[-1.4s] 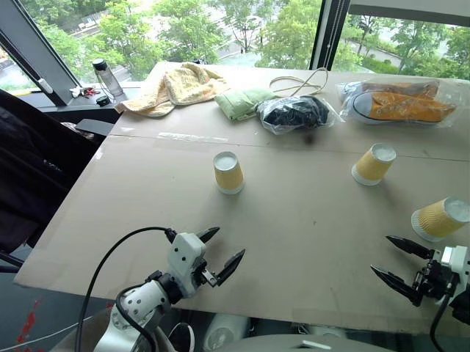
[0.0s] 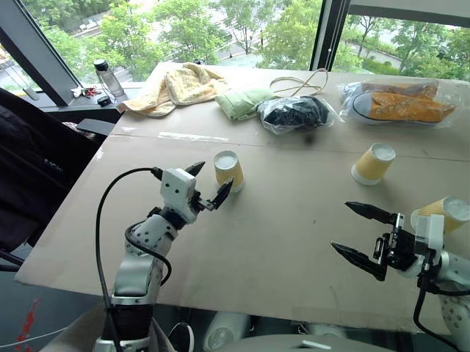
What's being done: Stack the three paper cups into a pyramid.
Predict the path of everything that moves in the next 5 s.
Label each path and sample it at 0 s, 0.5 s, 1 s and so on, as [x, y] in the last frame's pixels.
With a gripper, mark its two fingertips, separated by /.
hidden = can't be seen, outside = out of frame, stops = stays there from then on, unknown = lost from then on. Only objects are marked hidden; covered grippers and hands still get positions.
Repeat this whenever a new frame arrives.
yellow paper cup: [229, 173] [228, 171] [244, 176] [283, 176] [285, 177] [279, 177] [278, 177] stops
yellow paper cup: [372, 164] [372, 164] [372, 164] [372, 164] [371, 164] [365, 161] [363, 161] [363, 161] [331, 176] [308, 180] [303, 177]
yellow paper cup: [439, 219] [439, 219] [439, 219] [439, 219] [438, 217] [432, 212] [430, 211] [430, 211] [427, 209] stops
left gripper: [206, 161]/[234, 177] [214, 155]/[240, 168] [234, 160]/[256, 171] [279, 157]/[298, 174] [283, 150]/[303, 175] [285, 128]/[303, 160] [280, 128]/[297, 162] [274, 134]/[291, 168] [248, 164]/[265, 195] [234, 174]/[253, 204] [234, 170]/[253, 199]
right gripper: [330, 243]/[344, 203] [329, 233]/[345, 194] [329, 223]/[348, 186] [335, 219]/[359, 190] [342, 208]/[370, 183] [354, 164]/[389, 155] [353, 151]/[388, 146] [355, 149]/[382, 146] [322, 167]/[346, 159] [298, 173]/[320, 162] [289, 174]/[316, 158]

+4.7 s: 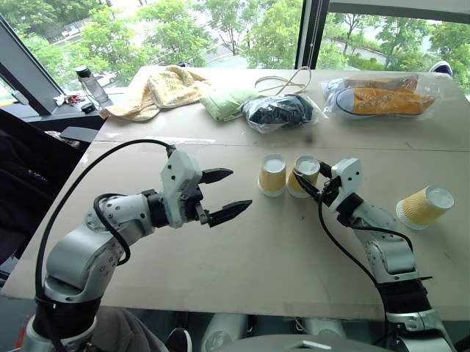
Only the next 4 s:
yellow paper cup: [425, 208] [426, 209] [429, 210] [429, 211] [429, 208] [410, 190] [332, 151] [297, 142] [295, 148]
left gripper: [234, 172]/[253, 201] [236, 167]/[256, 196] [257, 157]/[273, 190] [300, 153]/[310, 193] [302, 155]/[311, 194] [288, 152]/[299, 190] [249, 152]/[266, 185] [235, 150]/[255, 180] [236, 148]/[257, 177]
right gripper: [293, 171]/[315, 159] [296, 175]/[325, 158] [349, 178]/[383, 166] [421, 188]/[469, 195] [423, 192]/[466, 197] [407, 176]/[437, 177] [324, 141]/[351, 129] [287, 135]/[314, 115] [283, 144]/[313, 118]

